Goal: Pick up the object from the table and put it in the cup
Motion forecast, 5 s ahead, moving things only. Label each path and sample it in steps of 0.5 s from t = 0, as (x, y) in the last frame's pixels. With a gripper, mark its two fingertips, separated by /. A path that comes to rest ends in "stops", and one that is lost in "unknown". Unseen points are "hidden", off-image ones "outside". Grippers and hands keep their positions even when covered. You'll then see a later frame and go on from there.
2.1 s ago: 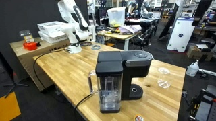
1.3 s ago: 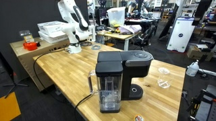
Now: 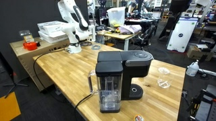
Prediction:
gripper: (171, 30)/(167, 35) (171, 30)/(167, 35) (163, 34)/(159, 39) (156, 43)/(151, 48) (155, 43)/(150, 48) (155, 44)/(150, 49) (149, 53)/(144, 56) (146, 55)/(140, 57) (146, 55)/(140, 58) (147, 60)/(141, 62) (147, 66)/(140, 67)

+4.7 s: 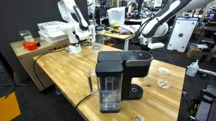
white coffee pod with orange lid: hidden hidden hidden hidden hidden hidden hidden hidden hidden (161, 64) (167, 67)
gripper: (147, 63)/(141, 65) (146, 68)/(139, 70) (147, 72)/(140, 74) (147, 72)/(140, 74) (145, 73)/(141, 74) (144, 73)/(141, 74) (145, 67)/(142, 68) (150, 63)/(147, 64) (156, 62)/(152, 63) (164, 63)/(160, 63) (170, 66)/(166, 66)

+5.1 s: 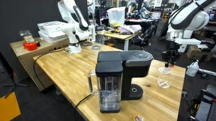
white coffee pod with orange lid: (168, 68) (167, 69) (166, 70) (166, 71) (167, 73) (168, 75) (165, 75) (165, 75) (165, 76) (165, 78) (164, 80)
gripper: (171, 66)/(167, 67) (171, 68)/(166, 68) (169, 69)/(164, 69) (169, 70)/(164, 70) (170, 72)/(166, 72) (171, 74)/(166, 74) (168, 74)/(163, 73) (167, 74)/(163, 74) (168, 74)/(163, 73) (171, 73)/(161, 73) (170, 72)/(160, 71)

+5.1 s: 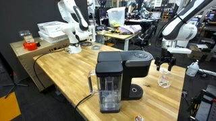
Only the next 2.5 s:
gripper: (169, 70)/(159, 70) (167, 66)/(157, 66) (176, 60)/(168, 63) (183, 56)/(177, 60) stops

